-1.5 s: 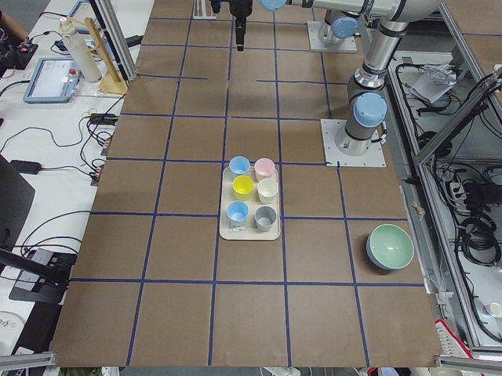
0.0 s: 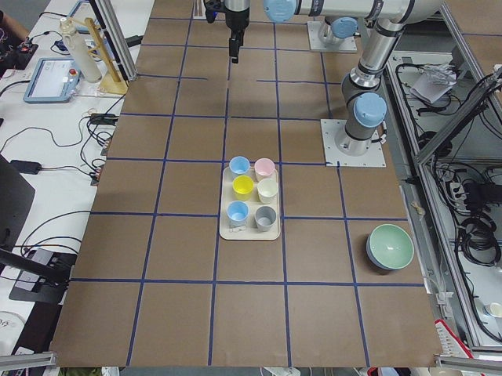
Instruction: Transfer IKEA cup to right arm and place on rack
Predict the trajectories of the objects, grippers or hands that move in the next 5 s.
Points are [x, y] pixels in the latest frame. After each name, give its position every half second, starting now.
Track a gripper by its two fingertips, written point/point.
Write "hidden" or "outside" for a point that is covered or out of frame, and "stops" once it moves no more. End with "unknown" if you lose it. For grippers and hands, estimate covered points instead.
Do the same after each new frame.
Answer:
yellow cup: [243, 188] [243, 188] [243, 188] [243, 188] [243, 188] [243, 188] [243, 188] [243, 187] [243, 185] [243, 175] [244, 147]
robot's left gripper: [236, 63]/[240, 47] [229, 93]/[239, 76] [225, 140]/[241, 123] [222, 174]/[241, 159] [222, 193]/[242, 180] [223, 198]/[242, 185] [224, 200]/[243, 187] [228, 199]/[241, 189] [235, 194]/[236, 194] [237, 185]/[237, 184] [236, 156]/[236, 156]

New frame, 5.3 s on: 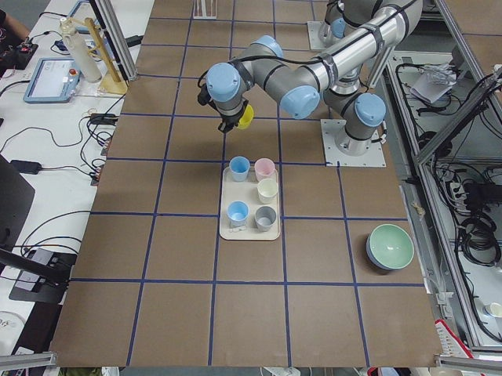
robot's left gripper: [236, 121]/[237, 120] [236, 59]/[236, 58] [237, 16]/[237, 16] outside outside outside outside outside stops

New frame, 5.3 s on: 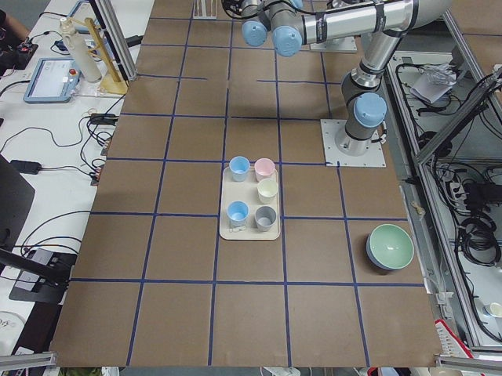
robot's left gripper: outside outside [249, 32]/[257, 8] [245, 58]/[250, 38] [237, 69]/[243, 53] [229, 73]/[234, 59] [230, 70]/[231, 55] [231, 61]/[232, 45] [231, 61]/[231, 46] stops

